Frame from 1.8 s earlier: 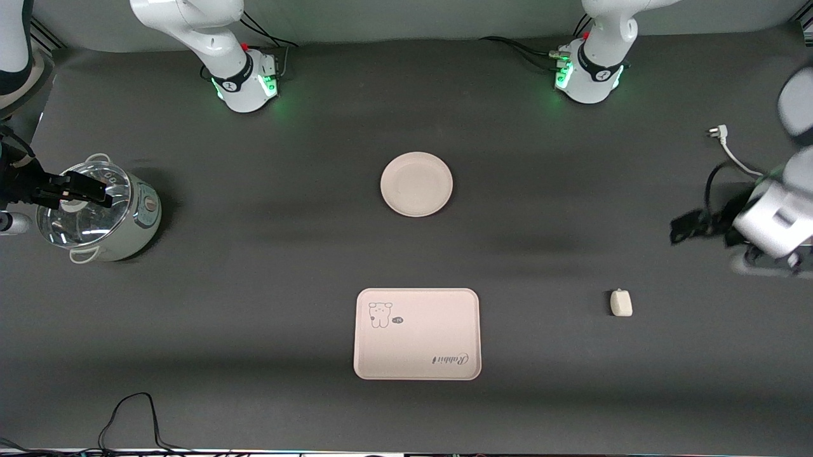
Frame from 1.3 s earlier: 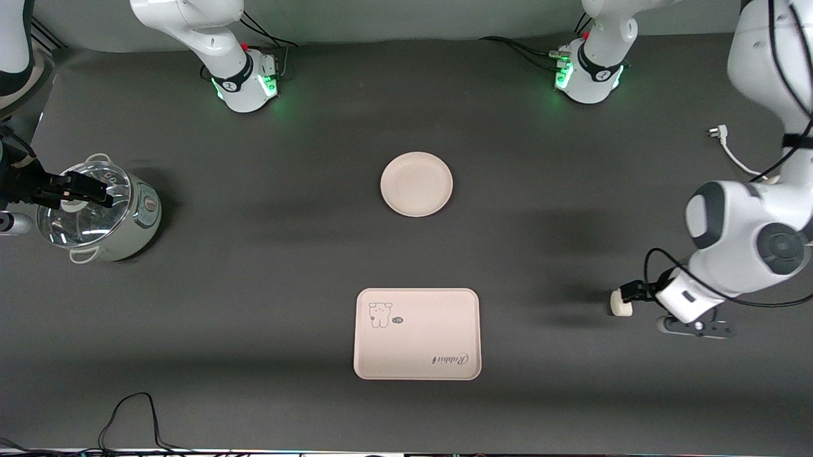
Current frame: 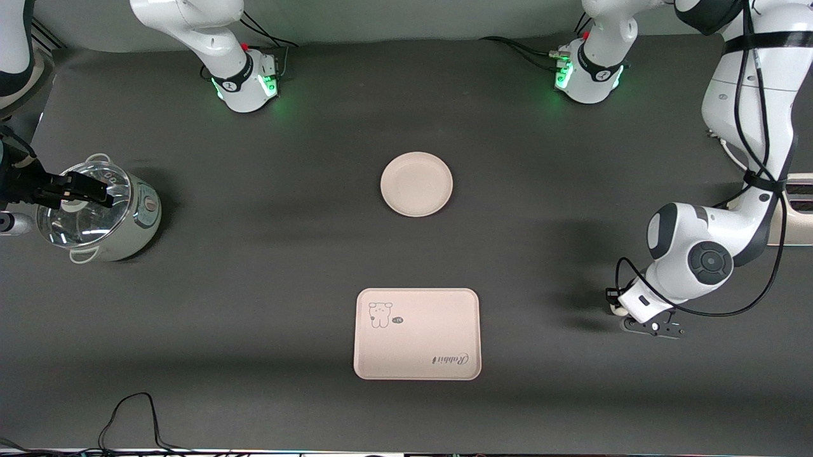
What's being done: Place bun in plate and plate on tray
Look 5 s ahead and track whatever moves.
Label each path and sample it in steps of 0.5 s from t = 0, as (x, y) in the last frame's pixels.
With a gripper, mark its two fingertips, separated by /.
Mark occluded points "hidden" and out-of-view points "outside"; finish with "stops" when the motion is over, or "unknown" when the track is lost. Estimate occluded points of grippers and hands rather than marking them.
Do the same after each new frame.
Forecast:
small white bun: (621, 303) hidden hidden hidden hidden hidden hidden hidden hidden (420, 188) (420, 188)
robot's left gripper: (618, 305)/(622, 306) (574, 257)/(578, 257) (454, 193)/(457, 193) (410, 192)/(413, 192) (406, 195)/(419, 193) (402, 193)/(424, 190) (401, 192)/(423, 189) (397, 192)/(426, 188) (401, 198)/(434, 192) (483, 222)/(522, 210) (619, 232)/(666, 218)
robot's right gripper: (62, 204)/(110, 203) (62, 204)/(110, 203) (62, 204)/(110, 203) (62, 204)/(110, 203) (62, 204)/(110, 203) (62, 204)/(110, 203) (62, 204)/(110, 203) (62, 204)/(110, 203) (66, 205)/(114, 203) (90, 201)/(138, 198) (209, 165)/(254, 160)

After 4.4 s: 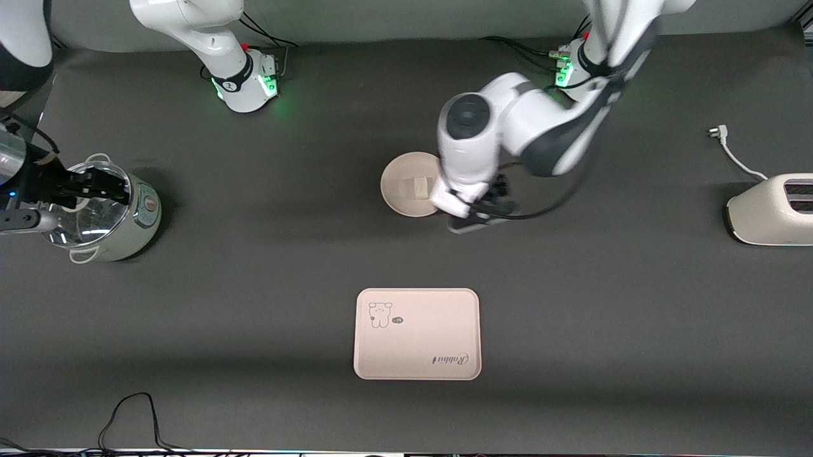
robot's left gripper: (453, 215)/(491, 204) (604, 233)/(651, 219) (672, 218)/(724, 205) (734, 185)/(791, 176) (721, 172)/(777, 165) (711, 176)/(766, 170) (708, 186)/(761, 181) (702, 196)/(754, 192) stops
robot's right gripper: (78, 204)/(127, 200) (185, 174)/(231, 170) (290, 137)/(334, 133) (336, 115)/(379, 110) (344, 136)/(382, 131) (360, 163)/(393, 158) (366, 185)/(395, 183) (367, 188)/(396, 186) (377, 190)/(391, 190) (384, 191)/(386, 190) (387, 190)/(388, 190)

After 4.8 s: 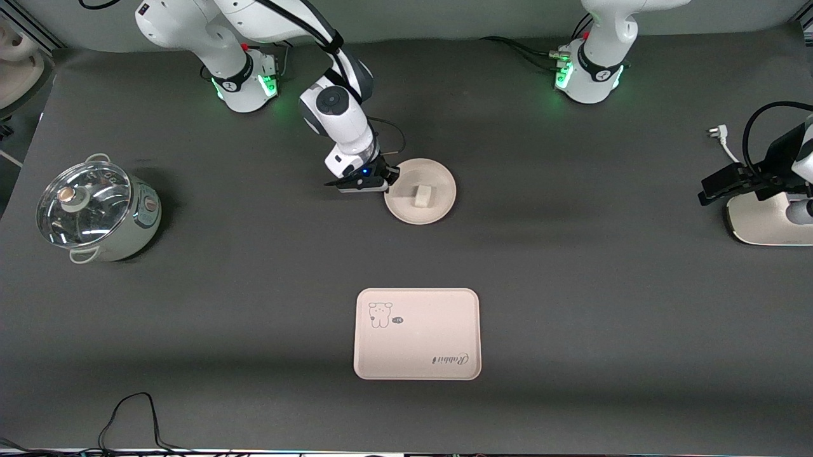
small white bun: (423, 196) (423, 185) (422, 178) (425, 209) (429, 270) (428, 318) (425, 333) stops
round cream plate: (420, 192) (420, 182) (419, 174) (422, 205) (426, 263) (427, 310) (422, 326) stops
robot's right gripper: (385, 191)/(386, 191) (388, 184)/(389, 184) (378, 168)/(380, 168) (377, 203)/(378, 202) (382, 265)/(384, 265) (382, 310)/(384, 310) (380, 321)/(381, 321) (380, 323)/(382, 324) (376, 325)/(392, 327) (356, 307)/(392, 310) (264, 255)/(306, 257)

